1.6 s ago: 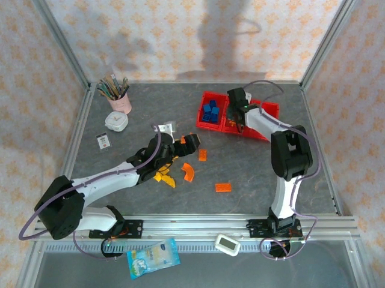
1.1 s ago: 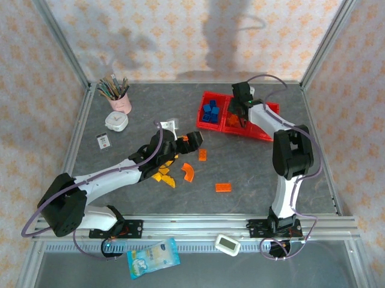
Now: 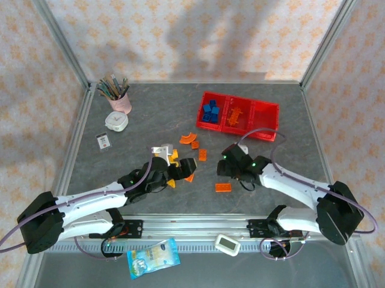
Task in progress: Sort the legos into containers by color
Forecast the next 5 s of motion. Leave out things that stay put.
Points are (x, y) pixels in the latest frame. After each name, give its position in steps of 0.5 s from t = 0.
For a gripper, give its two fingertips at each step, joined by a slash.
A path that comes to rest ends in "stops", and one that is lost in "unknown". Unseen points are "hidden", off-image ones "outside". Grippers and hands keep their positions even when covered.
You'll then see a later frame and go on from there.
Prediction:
long orange brick: (223, 188) hidden hidden hidden hidden hidden (237, 118) stops
robot's left gripper: (178, 163)/(194, 160) (175, 163)/(191, 160) (174, 164)/(190, 160) (174, 163)/(190, 160) (172, 148)/(190, 145) (176, 144)/(193, 141) (178, 141)/(196, 138) (178, 140)/(196, 137) (169, 141)/(186, 138) (157, 152)/(174, 148) (155, 154)/(172, 149)
robot's right gripper: (223, 168)/(240, 170) (215, 185)/(235, 186) (215, 186)/(231, 187) (217, 183)/(230, 183) (226, 139)/(239, 142) (235, 112)/(247, 116) (234, 107)/(248, 110) (229, 106)/(244, 110) (213, 125)/(229, 127) (196, 147)/(212, 146) (195, 153)/(207, 152)

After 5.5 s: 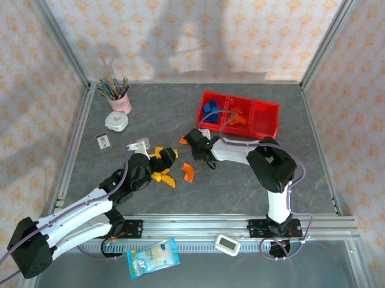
medium orange brick: (203, 155) hidden hidden hidden hidden (245, 112) (245, 112) (245, 112) (245, 112) (245, 112) hidden
robot's left gripper: (155, 155)/(172, 149) (160, 155)/(177, 150) (173, 147)/(190, 142) (179, 142)/(197, 139) (178, 139)/(195, 136) (165, 146)/(182, 142) (156, 152)/(173, 146) (156, 153)/(173, 148) (156, 153)/(173, 148) (160, 153)/(177, 148) (178, 148)/(196, 144)
robot's right gripper: (200, 153)/(205, 152) (209, 138)/(214, 138) (229, 111)/(234, 113) (235, 106)/(242, 108) (233, 106)/(243, 109) (206, 129)/(219, 129) (192, 146)/(205, 144) (189, 143)/(200, 142) (192, 144)/(199, 143) (203, 134)/(209, 134) (235, 115)/(241, 117)

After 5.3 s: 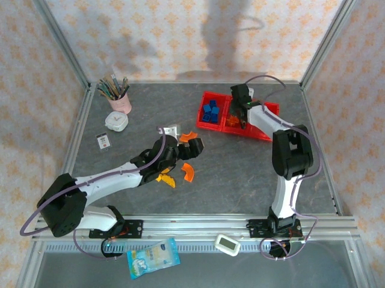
curved orange brick: (188, 137) (188, 137) (188, 137) (188, 137) (188, 137) (189, 138) (189, 139) (190, 142) (206, 128) (232, 121) (239, 122)
robot's left gripper: (183, 144)/(200, 141) (181, 141)/(198, 138) (163, 146)/(180, 142) (153, 150)/(170, 145) (152, 151)/(169, 145) (151, 151)/(168, 145) (151, 151)/(169, 146) (151, 151)/(169, 146) (156, 148)/(174, 142) (177, 143)/(195, 140) (181, 140)/(199, 137)
robot's right gripper: (235, 109)/(243, 111) (227, 113)/(238, 115) (202, 130)/(215, 129) (181, 135)/(195, 132) (186, 134)/(196, 135) (189, 136)/(198, 138) (193, 139)/(197, 140) (195, 139)/(195, 139) (206, 126)/(206, 126) (244, 117)/(244, 117) (238, 112)/(244, 114)

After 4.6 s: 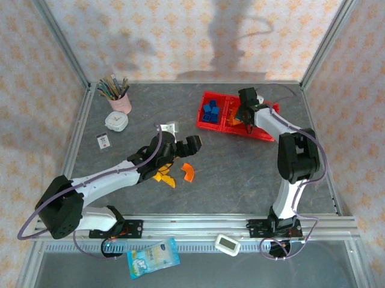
curved orange brick: (188, 172) (188, 172) (188, 172) (188, 172) (188, 172) (188, 172) (208, 150) (230, 122) (237, 112) stops
robot's left gripper: (180, 142)/(198, 139) (179, 138)/(197, 135) (156, 148)/(174, 144) (143, 155)/(161, 149) (142, 156)/(160, 149) (142, 156)/(160, 149) (152, 154)/(170, 149) (172, 145)/(190, 141) (177, 141)/(195, 138) (166, 139)/(183, 134) (144, 149)/(162, 142)
robot's right gripper: (246, 117)/(246, 117) (234, 113)/(241, 115) (197, 147)/(209, 145) (181, 171)/(196, 166) (181, 170)/(193, 165) (184, 168)/(191, 166) (203, 143)/(209, 143) (238, 109)/(244, 111) (239, 102)/(248, 105) (219, 116)/(232, 117) (186, 140)/(202, 137)

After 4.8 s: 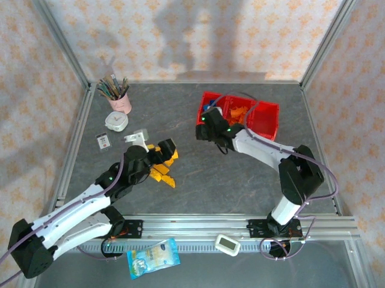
small yellow brick: (174, 154) (174, 154) (174, 154) (177, 153) (188, 150) hidden hidden hidden (268, 120) stops
robot's left gripper: (153, 145)/(171, 140) (136, 154)/(154, 146) (134, 157)/(152, 149) (134, 157)/(152, 149) (144, 155)/(162, 149) (173, 151)/(191, 148) (191, 149)/(208, 148) (183, 143)/(201, 141) (150, 151)/(168, 145) (132, 160)/(150, 152) (130, 162)/(149, 153)
robot's right gripper: (201, 131)/(216, 130) (173, 150)/(189, 146) (169, 150)/(181, 148) (173, 149)/(179, 148) (194, 137)/(199, 137) (254, 115)/(259, 118) (263, 109)/(271, 113) (250, 108)/(261, 114) (203, 131)/(218, 131) (167, 154)/(182, 148) (162, 163)/(175, 156)

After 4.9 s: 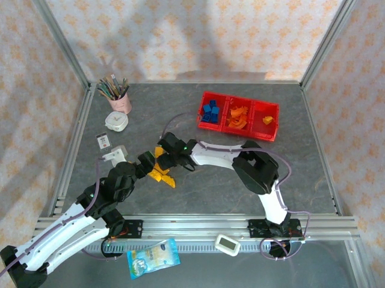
robot's left gripper: (131, 162)/(149, 153) (130, 162)/(149, 153) (135, 160)/(153, 152) (160, 153)/(178, 149) (185, 146)/(203, 145) (188, 143)/(206, 142) (168, 144)/(186, 141) (139, 153)/(156, 146) (128, 159)/(146, 150) stops
robot's right gripper: (163, 163)/(176, 156) (166, 161)/(173, 158) (178, 157)/(184, 155) (227, 127)/(233, 129) (263, 112)/(269, 115) (260, 109)/(270, 115) (222, 117)/(236, 120) (176, 146)/(192, 142) (154, 149)/(170, 145) (154, 152)/(168, 149) (163, 152)/(170, 150)

